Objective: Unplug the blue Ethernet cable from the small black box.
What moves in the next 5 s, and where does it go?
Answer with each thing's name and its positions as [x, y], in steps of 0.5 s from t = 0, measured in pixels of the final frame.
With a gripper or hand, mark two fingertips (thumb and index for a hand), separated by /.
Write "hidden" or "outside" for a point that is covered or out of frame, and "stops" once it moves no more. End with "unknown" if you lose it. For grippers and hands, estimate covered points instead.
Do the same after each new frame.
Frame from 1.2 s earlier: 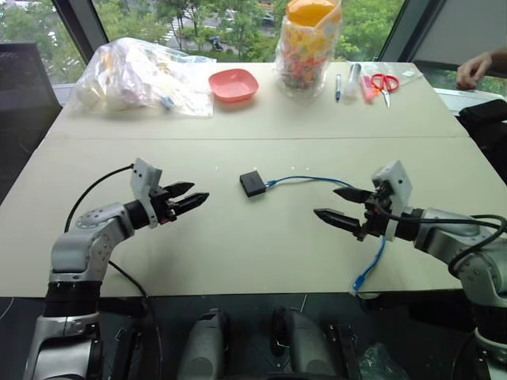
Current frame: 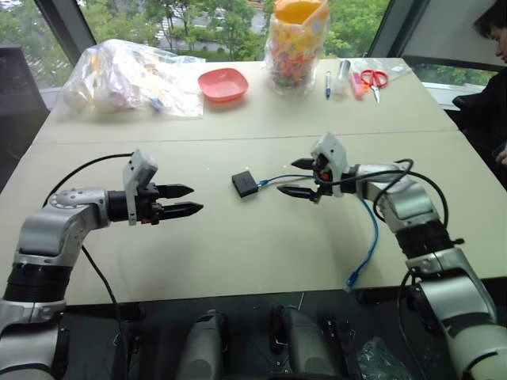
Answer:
small black box: [245, 184] [244, 181] [243, 162] [242, 138] [239, 137] [239, 133] [245, 127] [249, 130] [251, 133] [233, 130] [223, 131]
blue Ethernet cable: [353, 201] [353, 202] [350, 197] [349, 187] [345, 188] [346, 182] [354, 173] [362, 173] [373, 174] [390, 169] [418, 144]
left gripper: [204, 207]/[194, 190] [197, 214]/[184, 198] [210, 171]/[200, 162] [242, 133]/[237, 131] [243, 133]/[239, 131] [242, 125]/[239, 126] [246, 116]/[244, 119] [250, 118]/[248, 121] [251, 121]/[249, 124] [234, 119]/[232, 122] [225, 123]/[222, 123]
right gripper: [276, 188]/[291, 164] [257, 190]/[262, 175] [258, 171]/[258, 167] [258, 148]/[259, 144] [262, 158]/[275, 147] [265, 154]/[280, 146] [264, 136]/[267, 138] [265, 134]/[268, 136] [266, 134]/[269, 137] [294, 109]/[297, 111] [333, 72]/[336, 72]
hand on the left: outside outside outside outside outside [453, 82]/[444, 80] [487, 74]/[479, 75] [500, 92]/[495, 90] outside outside outside
hand on the right: [501, 151]/[497, 160] [492, 148]/[483, 157] [488, 154]/[480, 159] [493, 153]/[485, 159] [492, 151]/[484, 157] [497, 153]/[491, 158] [505, 158]/[501, 162] outside [498, 150]/[501, 158] [498, 149]/[501, 158] outside

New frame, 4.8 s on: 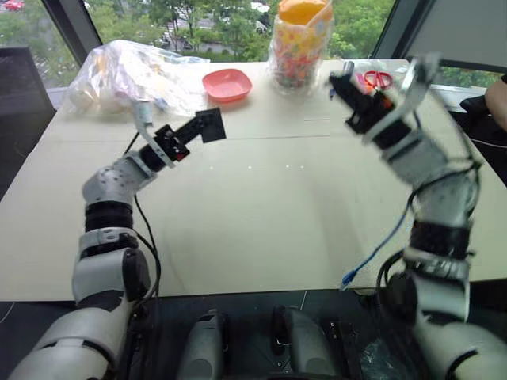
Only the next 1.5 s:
small black box: [211, 125] [239, 139] [255, 147] [264, 158]
blue Ethernet cable: [412, 162] [418, 134] [390, 179] [388, 181]
left gripper: [212, 116]/[209, 119] [242, 132]/[239, 130] [259, 141]/[255, 138] [271, 155]/[265, 148]
right gripper: [330, 76]/[333, 77] [332, 81]/[337, 81] [313, 145]/[326, 145] [294, 169]/[316, 167]

